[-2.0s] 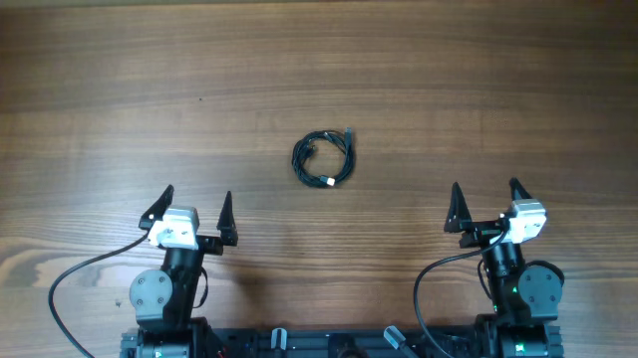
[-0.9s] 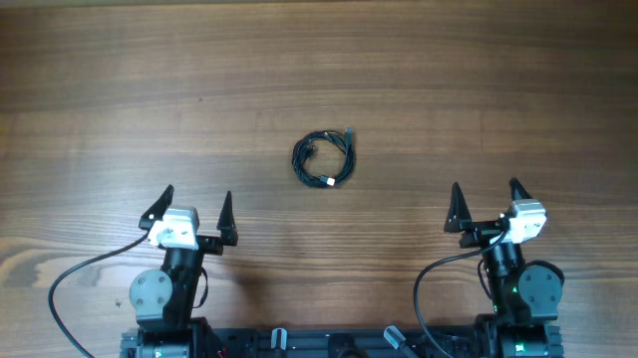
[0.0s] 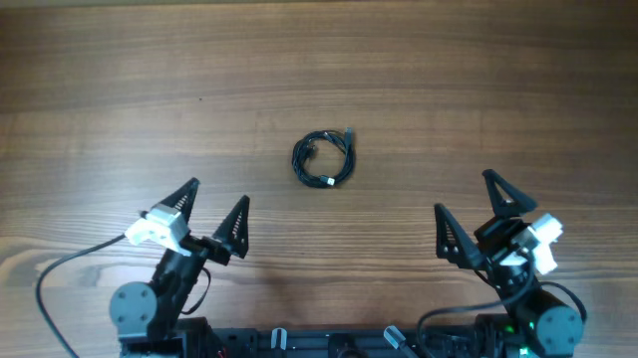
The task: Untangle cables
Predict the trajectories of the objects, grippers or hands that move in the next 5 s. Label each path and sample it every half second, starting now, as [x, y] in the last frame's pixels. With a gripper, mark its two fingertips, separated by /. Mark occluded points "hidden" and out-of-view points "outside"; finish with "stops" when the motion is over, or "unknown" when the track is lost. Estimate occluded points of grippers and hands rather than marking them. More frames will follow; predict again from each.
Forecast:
robot's left gripper: [198, 180]/[245, 197] [223, 168]/[264, 210] [246, 137]/[278, 140] [237, 154]/[282, 156] [297, 144]/[335, 147] [287, 157]/[319, 150] [294, 168]/[319, 163] [294, 169]/[317, 165] [304, 165]/[309, 164] [307, 163]/[307, 163] [307, 150]/[307, 150]
robot's right gripper: [440, 203]/[486, 171] [437, 209]/[463, 178] [418, 125]/[448, 129] [428, 154]/[474, 164] [423, 144]/[453, 147] [393, 152]/[430, 156] [391, 148]/[434, 156] [390, 148]/[435, 156] [390, 148]/[435, 156] [392, 148]/[438, 155] [366, 149]/[401, 152]

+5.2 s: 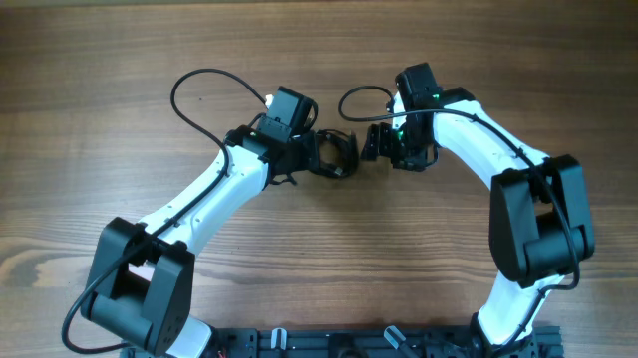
thin black cable: [332, 154] [334, 154] [293, 148] [265, 141] [257, 131] [221, 130] [197, 136] [194, 137] [192, 138] [203, 129] [283, 100]
thick black cable: [331, 153] [329, 151] [279, 139] [242, 126] [234, 115] [206, 122] [183, 131] [181, 133] [178, 134] [186, 124] [260, 92]
thin black cable with silver plug: [332, 154] [332, 154] [286, 145] [255, 136] [248, 126] [216, 129] [192, 136] [189, 137] [187, 137] [196, 127] [270, 95]
robot's left gripper: [306, 152]/[306, 152] [323, 152]/[323, 152] [291, 122]/[292, 122] [231, 124]/[232, 124] [203, 69]/[204, 68] [117, 40]/[117, 40] [76, 63]/[76, 63] [78, 63]/[78, 63] [59, 64]/[59, 64] [41, 66]/[42, 66] [112, 66]/[112, 66]
robot's right gripper: [363, 157]/[394, 164] [334, 158]/[359, 164] [353, 155]/[377, 164] [324, 155]/[344, 153] [308, 161]/[331, 144] [322, 126]/[362, 124] [300, 170]/[330, 143] [221, 212]/[232, 162] [205, 193]/[217, 153] [246, 137]/[246, 136] [398, 77]/[398, 77]

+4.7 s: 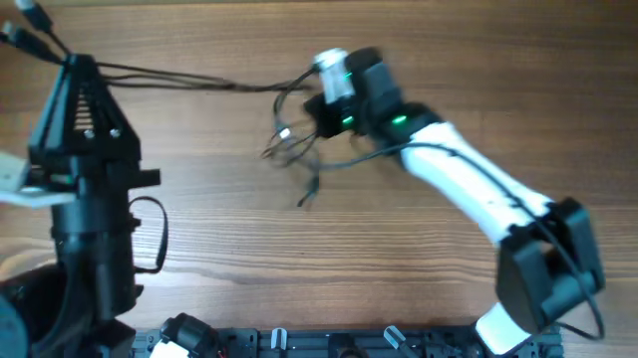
thin black cable: [229, 109] [319, 94] [404, 114] [364, 137] [324, 159] [336, 178] [344, 188] [344, 187] [332, 158] [294, 172] [268, 200]
thick black cable: [209, 104] [294, 85] [394, 104] [356, 124] [319, 144] [335, 166] [343, 178] [342, 177] [319, 145] [286, 147] [274, 163]
thin black cable with silver plug: [219, 107] [304, 87] [394, 109] [354, 133] [314, 157] [326, 180] [333, 193] [332, 190] [315, 156] [286, 161] [272, 179]
robot's left gripper: [73, 58]/[73, 58] [143, 70]/[143, 70] [188, 65]/[255, 54] [189, 63]/[255, 53] [301, 112]/[345, 149] [256, 79]/[297, 117] [284, 112]/[311, 163] [309, 109]/[326, 164] [321, 107]/[321, 107] [244, 67]/[245, 68] [215, 64]/[261, 90]
robot's right gripper: [309, 106]/[310, 106] [429, 66]/[430, 66] [404, 64]/[404, 64] [304, 98]/[305, 98] [321, 111]/[321, 111] [357, 125]/[358, 124] [350, 152]/[350, 152] [351, 156]/[351, 155] [349, 166]/[354, 154] [337, 139]/[379, 107] [331, 143]/[370, 114]

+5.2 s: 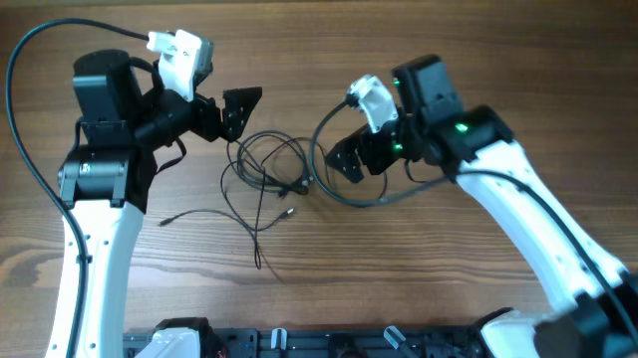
thin black cable: [264, 204] [264, 204] [266, 206] [273, 206] [306, 172] [371, 106] [449, 113] [554, 155] [608, 194] [613, 210] [610, 201]
thin black cable with silver plug: [271, 179] [271, 179] [271, 179] [270, 180] [275, 181] [288, 180] stops
robot's left gripper: [214, 67]/[260, 92] [213, 75]/[257, 96] [131, 69]/[187, 69] [110, 79]/[165, 69] [110, 80]/[166, 70] [289, 121]/[314, 149] [308, 134]/[334, 162] [307, 140]/[332, 165] [305, 146]/[331, 170] stops
robot's right gripper: [327, 162]/[361, 136] [275, 232]/[296, 206] [247, 222]/[277, 202] [253, 224]/[263, 219] [283, 117]/[284, 117] [322, 70]/[322, 70] outside outside outside outside [612, 78]/[626, 118]

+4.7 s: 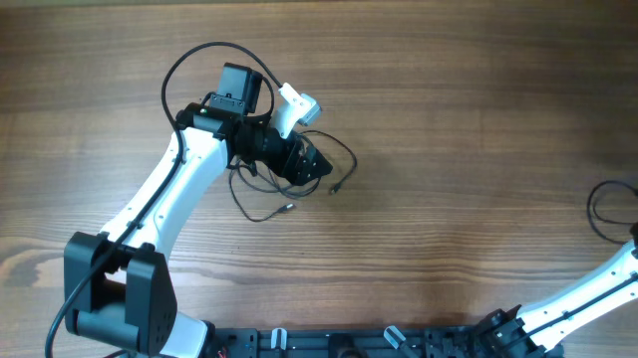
thin black cable: [612, 209] [609, 194] stops
thick black cable: [278, 161] [278, 161] [278, 161] [279, 161] [280, 161] [281, 161] [281, 161] [279, 141] [288, 115] [390, 102] [563, 134]
thin black cable with silver plug: [289, 175] [289, 175] [289, 175] [289, 175] [289, 175] [290, 175] [290, 174] [295, 153] [318, 124] [328, 111] [324, 107]
robot's left gripper: [305, 147]/[331, 169] [308, 130]/[334, 151] [154, 118]/[190, 99] [107, 150]/[123, 128] [110, 149]/[127, 127] [113, 147]/[133, 120] [113, 146]/[134, 120] [113, 147]/[134, 120] [167, 120]/[189, 102] [224, 108]/[245, 110] [221, 109]/[244, 111]
robot's right gripper: outside [507, 65]/[533, 86] [326, 134]/[355, 113] [301, 152]/[318, 140] [295, 168]/[312, 160] [307, 140]/[331, 128] [321, 153]/[324, 152] [313, 144]/[313, 144] [308, 72]/[308, 72] [339, 15]/[340, 14] outside

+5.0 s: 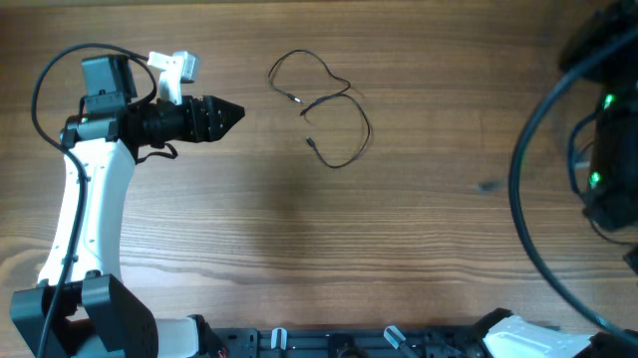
thick black cable: [563, 134] [595, 160] [620, 179] [617, 168] [615, 161] hidden [615, 161] stops
thin black cable with silver plug: [324, 107] [324, 107] [324, 107] [324, 107] [324, 107] [324, 107] [321, 107] [314, 105] [394, 74] hidden hidden
robot's left gripper: [221, 109]/[244, 111] [220, 116]/[243, 117] [217, 123]/[241, 123] [214, 124]/[240, 124] [212, 125]/[238, 125] [185, 127]/[216, 124] [176, 131]/[208, 125] stops
robot's right gripper: outside outside outside outside [596, 79]/[619, 114] [362, 115]/[395, 114] [299, 98]/[341, 102] [314, 117]/[315, 117] [374, 81]/[375, 81] outside outside

